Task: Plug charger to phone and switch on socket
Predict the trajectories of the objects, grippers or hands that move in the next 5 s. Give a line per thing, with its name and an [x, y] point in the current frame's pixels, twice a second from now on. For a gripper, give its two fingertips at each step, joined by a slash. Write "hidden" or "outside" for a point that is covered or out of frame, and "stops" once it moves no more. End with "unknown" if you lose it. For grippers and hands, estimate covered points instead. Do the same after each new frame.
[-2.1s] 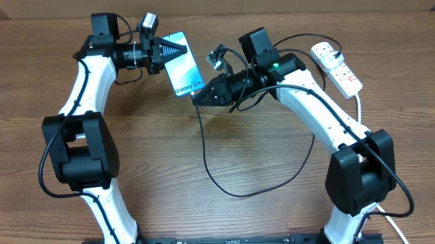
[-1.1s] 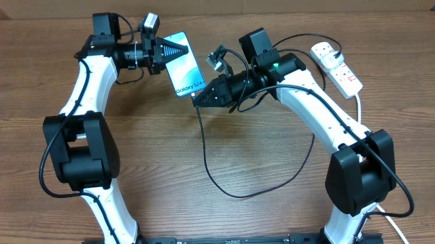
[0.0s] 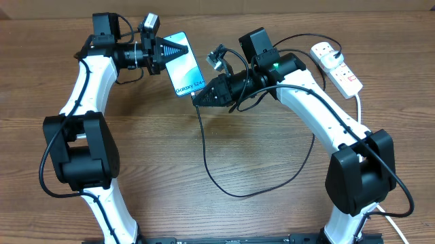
blue-screen Galaxy smartphone: [184, 64] [184, 63] [184, 63] [186, 64] [174, 62] [166, 60] [160, 60] [155, 60] [150, 60] stops
black charger cable plug: [194, 98] [195, 97] [197, 96] [202, 94] [203, 107] [205, 107] [206, 107] [207, 108] [207, 110] [205, 96] [203, 82]
robot's left gripper: [187, 51]/[187, 51] [187, 50]/[187, 50] [187, 50]/[187, 50] [189, 51]/[189, 51] [176, 49]/[176, 49] [168, 48]/[168, 48] [149, 47]/[149, 47] stops
robot's right gripper: [196, 103]/[196, 103] [195, 101]/[195, 101] [203, 94]/[203, 94] [206, 91]/[206, 91] [217, 98]/[217, 98] [217, 103]/[225, 103] [209, 107]/[221, 105] [204, 111]/[214, 108] [203, 116]/[209, 115] [204, 114]/[204, 114] [208, 97]/[208, 97]

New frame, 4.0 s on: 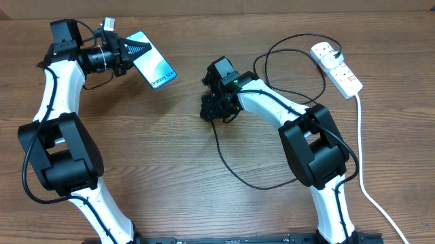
blue-screen Galaxy smartphone: [150, 60] [151, 60] [151, 60] [151, 59] [150, 54] [155, 55] [160, 56] stops
black charger cable plug: [207, 110] [205, 96] [203, 82] [193, 79] [174, 91] [174, 90] [174, 88] stops
robot's left gripper: [149, 48]/[149, 48] [150, 50]/[150, 50] [152, 48]/[152, 48] [152, 46]/[152, 46] [151, 41]/[151, 41] [161, 42]/[161, 42] stops
robot's right gripper: [203, 116]/[209, 115] [204, 114]/[204, 114] [208, 97]/[208, 97] [199, 90]/[199, 90] [178, 103]/[178, 103] [178, 101]/[178, 101] [178, 100]/[178, 100] [178, 100]/[178, 100] stops

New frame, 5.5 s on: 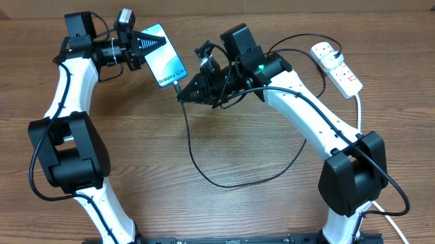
blue-screen Galaxy smartphone: [164, 56] [166, 55] [168, 55] [169, 55] [170, 56] [173, 56] [180, 58] [179, 58] [181, 58] [190, 60] [189, 60]
black charger cable plug: [177, 87] [179, 88] [181, 88] [187, 85] [189, 91] [184, 101] [188, 98] [197, 96] stops
robot's left gripper: [165, 43]/[165, 43] [166, 41]/[166, 41] [170, 42]/[170, 42] [171, 42]/[171, 42] [171, 42]/[171, 42] [173, 43]/[173, 43] [182, 44]/[182, 44] [182, 45]/[182, 45] [184, 45]/[184, 45] [192, 47]/[192, 47] [192, 47]/[192, 47]
robot's right gripper: [181, 98]/[181, 98] [180, 96]/[180, 96] [182, 97]/[182, 97] [193, 89]/[193, 89] [191, 100]/[191, 100] [187, 110]/[187, 110] [191, 106]/[191, 106] [200, 106]/[200, 106] stops

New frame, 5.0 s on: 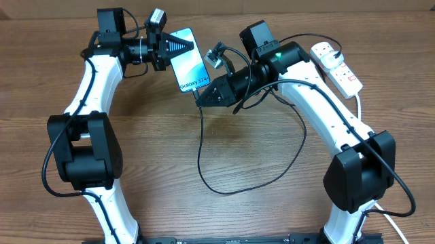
robot's right gripper: [199, 103]/[199, 103] [202, 105]/[202, 105] [203, 104]/[203, 104] [205, 102]/[205, 102] [203, 107]/[203, 107] [202, 105]/[202, 105] [202, 104]/[202, 104] [200, 103]/[200, 103] [199, 101]/[199, 101] [197, 98]/[197, 98] [199, 92]/[208, 92]

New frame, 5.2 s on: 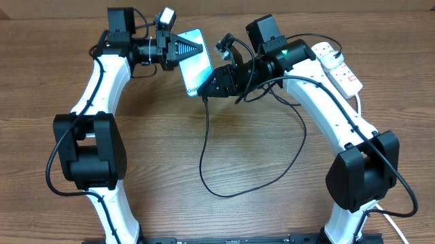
blue-screen Galaxy smartphone: [196, 62] [193, 96] [185, 108] [184, 113] [185, 114] stops
black charger cable plug: [205, 98] [202, 126] [189, 138] [188, 142] [191, 143] stops
robot's left gripper: [200, 49]/[200, 49] [193, 88]/[193, 88] [186, 102]/[186, 102] [185, 103]/[187, 103] [180, 106]/[188, 104] [179, 106]/[189, 103] [176, 106]/[187, 102] [170, 106]/[181, 102] [157, 90]/[169, 87] [138, 37]/[153, 33] [114, 17]/[153, 8]
robot's right gripper: [201, 93]/[211, 92] [216, 89]/[230, 89] [218, 90]/[235, 89] [219, 91]/[237, 90] [221, 92]/[239, 92] [221, 92]/[240, 92] [221, 93]/[240, 92] [222, 93]/[241, 92] [223, 93]/[243, 92] [267, 65]/[293, 70] [356, 37]/[387, 55]

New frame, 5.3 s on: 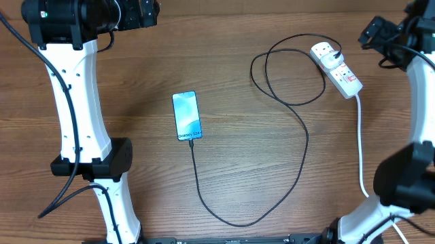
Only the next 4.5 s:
robot's right gripper: [364, 34]/[394, 53] [354, 51]/[381, 68] [351, 61]/[377, 76] [347, 62]/[373, 77] [347, 62]/[373, 76] [346, 62]/[372, 75] [345, 62]/[372, 73] [345, 62]/[371, 74] stops

